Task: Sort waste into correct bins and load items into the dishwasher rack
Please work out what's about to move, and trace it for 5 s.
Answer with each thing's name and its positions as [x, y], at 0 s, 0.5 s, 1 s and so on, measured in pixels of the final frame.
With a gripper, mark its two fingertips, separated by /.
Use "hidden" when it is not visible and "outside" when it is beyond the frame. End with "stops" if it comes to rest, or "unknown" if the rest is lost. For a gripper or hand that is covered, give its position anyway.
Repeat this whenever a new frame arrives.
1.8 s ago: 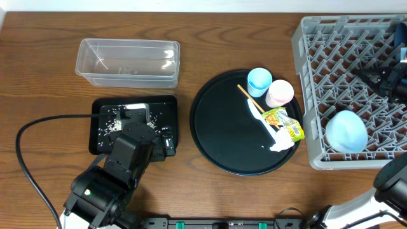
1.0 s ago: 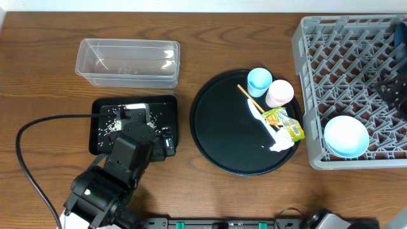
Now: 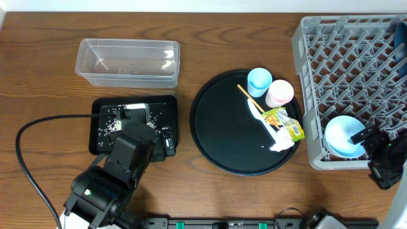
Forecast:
light blue bowl: [346, 137] [346, 137] [351, 132] [357, 126] [392, 101] [403, 108] [401, 113] hidden hidden hidden [347, 77]
right gripper: [350, 139]/[354, 144] [347, 141]/[351, 146] [354, 139]/[357, 144] [361, 136]/[364, 141] [393, 114]/[397, 119] outside [385, 106]/[388, 113] [352, 82]/[357, 91] [348, 78]/[353, 87] [340, 64]/[346, 74] [332, 51]/[339, 62]

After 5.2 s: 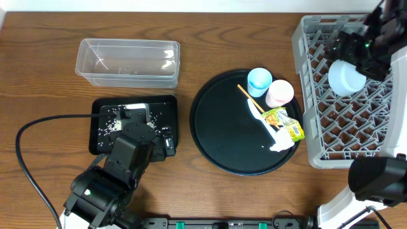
left gripper: [134, 127]/[153, 132] [134, 127]/[153, 132] [134, 127]/[153, 132] [134, 127]/[153, 132] [134, 127]/[153, 132] [134, 127]/[153, 132] [134, 127]/[153, 132] [134, 127]/[153, 132] [137, 124]/[156, 130] [152, 123]/[171, 129] [167, 121]/[187, 128]
right gripper: [329, 46]/[336, 59] [270, 57]/[271, 73] [270, 57]/[269, 74] [292, 63]/[287, 81] [308, 84]/[302, 102] [314, 101]/[307, 119] [322, 111]/[313, 130] [336, 104]/[326, 121] stops

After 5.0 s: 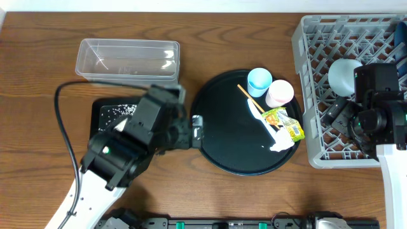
light blue cup: [259, 82] [259, 82] [259, 82] [259, 82] [259, 82] [259, 82] [257, 82] [255, 83] [252, 82] [234, 60] [230, 53]
left gripper: [167, 121]/[187, 128] [208, 106]/[225, 114] [228, 96]/[244, 103] [235, 88]/[249, 94] [243, 81]/[255, 84] [245, 80]/[255, 82] [246, 81]/[252, 83] [247, 82]/[250, 83] [245, 81]/[248, 82] [226, 60]/[228, 62] [217, 56]/[219, 58]

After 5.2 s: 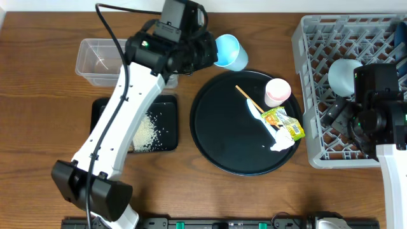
light blue cup: [230, 52] [245, 59] [249, 63] [251, 58] [247, 44] [254, 40] [267, 42] [273, 43] [273, 42] [271, 40] [269, 38]
left gripper: [215, 56]/[217, 59] [228, 57]/[228, 61] [235, 60]/[233, 64] [237, 59]/[235, 63] [231, 48]/[230, 52] [237, 43]/[235, 48] [249, 45]/[246, 50] [255, 46]/[252, 51] [255, 45]/[252, 50] [252, 43]/[250, 48] [251, 42]/[248, 47]
right gripper: [333, 104]/[323, 122] [333, 104]/[323, 122] [333, 104]/[323, 122] [324, 92]/[314, 107] [299, 58]/[302, 76] [293, 42]/[294, 63] [289, 38]/[286, 62] [285, 34]/[284, 63] [283, 31]/[284, 61] [284, 29]/[284, 58] [285, 28]/[285, 55]

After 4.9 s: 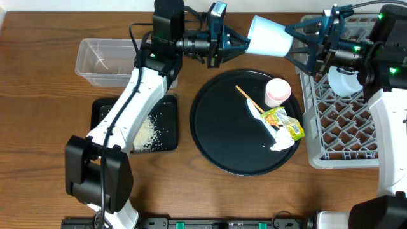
light blue cup: [269, 38] [270, 38] [270, 39] [268, 39] [267, 39] [268, 38] [275, 45] [318, 58] [371, 68] hidden hidden
left gripper: [251, 41]/[248, 46] [251, 42]/[248, 47] [250, 43]/[248, 48] [249, 43]/[247, 48] [249, 41]/[246, 51] [249, 40]/[247, 52] [243, 46]/[241, 54] [229, 65]/[228, 70] [218, 86]/[217, 91] [218, 95]/[217, 100] [232, 95]/[231, 101]
right gripper: [285, 28]/[285, 55] [284, 30]/[286, 56] [283, 31]/[286, 57] [279, 32]/[284, 58] [279, 32]/[284, 57] [280, 31]/[285, 55] [284, 39]/[292, 61] [324, 52]/[334, 74] [378, 62]/[387, 83] outside outside

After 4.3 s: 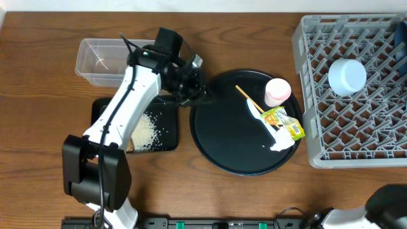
pink cup: [277, 92] [277, 92] [277, 92] [277, 92] [277, 92] [277, 92] [271, 86] [265, 81] [258, 72] [261, 66] [271, 63]
left gripper: [213, 95]/[212, 100] [226, 95]/[225, 101] [240, 95]/[239, 102] [253, 94]/[251, 102] [265, 88]/[262, 96] [272, 86]/[268, 94] [263, 84]/[259, 90] [254, 82]/[250, 86] [246, 74]/[243, 78] [248, 69]/[245, 73] [258, 67]/[255, 72]
right gripper: outside outside outside [365, 74]/[378, 102] [340, 76]/[364, 99] [322, 78]/[348, 94] [312, 77]/[338, 95] [301, 77]/[328, 96] [293, 63]/[301, 85] [286, 53]/[281, 79] [282, 52]/[278, 81]

